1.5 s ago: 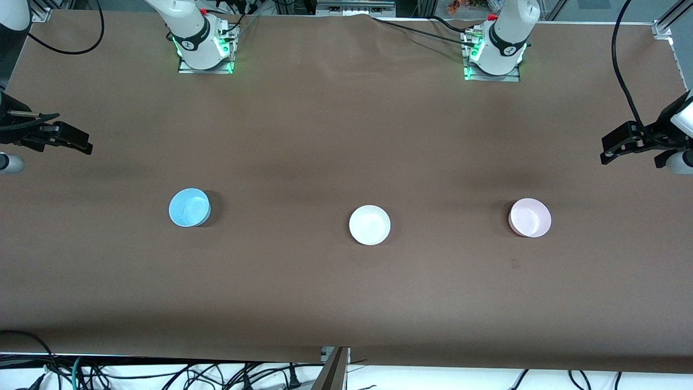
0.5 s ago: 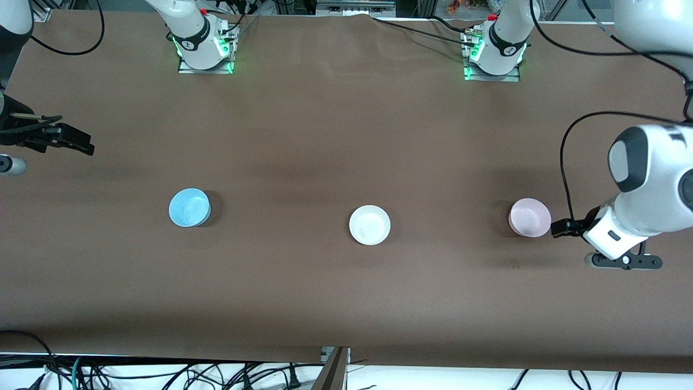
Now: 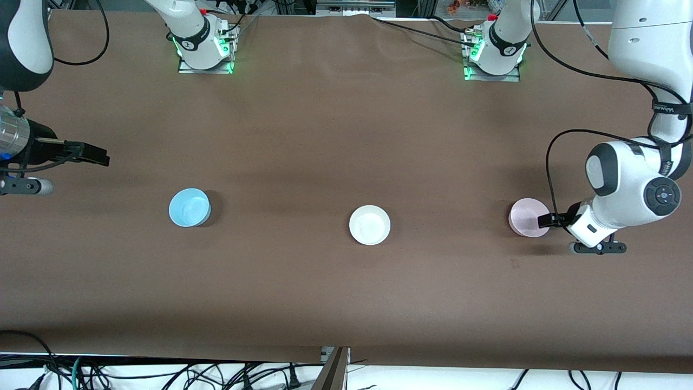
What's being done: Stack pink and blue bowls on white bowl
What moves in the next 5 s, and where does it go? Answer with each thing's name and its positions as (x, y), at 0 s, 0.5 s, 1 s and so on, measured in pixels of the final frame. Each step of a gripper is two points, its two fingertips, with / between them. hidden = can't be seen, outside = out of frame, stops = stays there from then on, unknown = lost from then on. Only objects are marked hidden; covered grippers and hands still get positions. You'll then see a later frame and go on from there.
pink bowl: (530, 218) (528, 218) (527, 218) (526, 218) (519, 225) (483, 229) (414, 219) (371, 221) stops
blue bowl: (189, 207) (189, 207) (189, 207) (189, 207) (189, 207) (189, 207) (190, 209) (191, 214) (194, 216) (211, 216) (228, 216)
robot's left gripper: (540, 225)/(569, 225) (529, 217)/(555, 217) (536, 216)/(549, 216) (539, 216)/(546, 216) (543, 220)/(544, 220) (504, 226)/(505, 226) (428, 208)/(429, 208) (385, 211)/(385, 210) stops
robot's right gripper: (65, 159)/(105, 162) (92, 179)/(128, 182) (130, 208)/(160, 210) (144, 214)/(170, 214) (152, 214)/(177, 214) (160, 212)/(180, 212) (169, 212)/(175, 212) (173, 213)/(174, 213) (173, 217)/(173, 217) (192, 217)/(193, 217) (206, 217)/(206, 217)

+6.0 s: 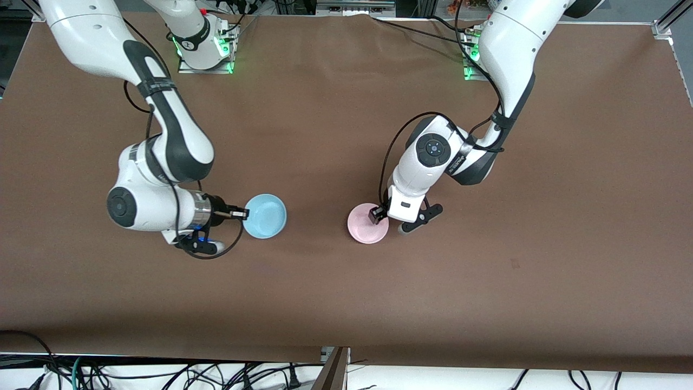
blue bowl: (264, 216) (308, 215) (351, 215) (362, 218) (365, 220) stops
robot's left gripper: (375, 222)/(392, 212) (400, 223)/(419, 211) (478, 209)/(507, 196) (542, 200)/(585, 202) (566, 198)/(612, 206) (569, 198)/(615, 207) (565, 198)/(612, 207) stops
robot's right gripper: (246, 213)/(246, 213) (294, 214)/(295, 214) (332, 208)/(333, 209) (346, 210)/(347, 210) (349, 214)/(349, 214) (347, 215)/(348, 215) (348, 216)/(349, 216) (349, 215)/(350, 215) (346, 215)/(354, 217) (315, 215)/(343, 222) (215, 217)/(249, 212)

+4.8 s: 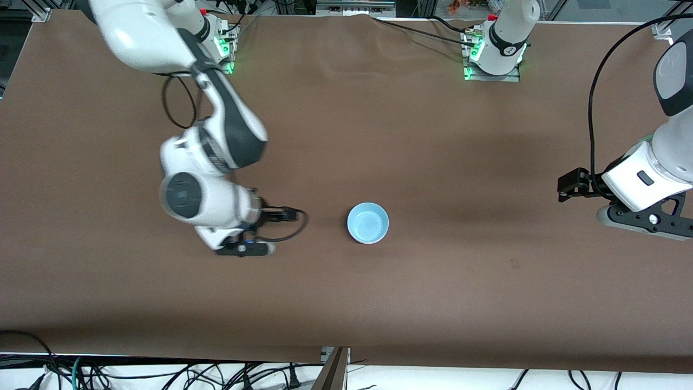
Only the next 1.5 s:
robot's right gripper: (260, 218)/(292, 218) (150, 197)/(188, 191) (70, 157)/(114, 157) (66, 137)/(110, 137)

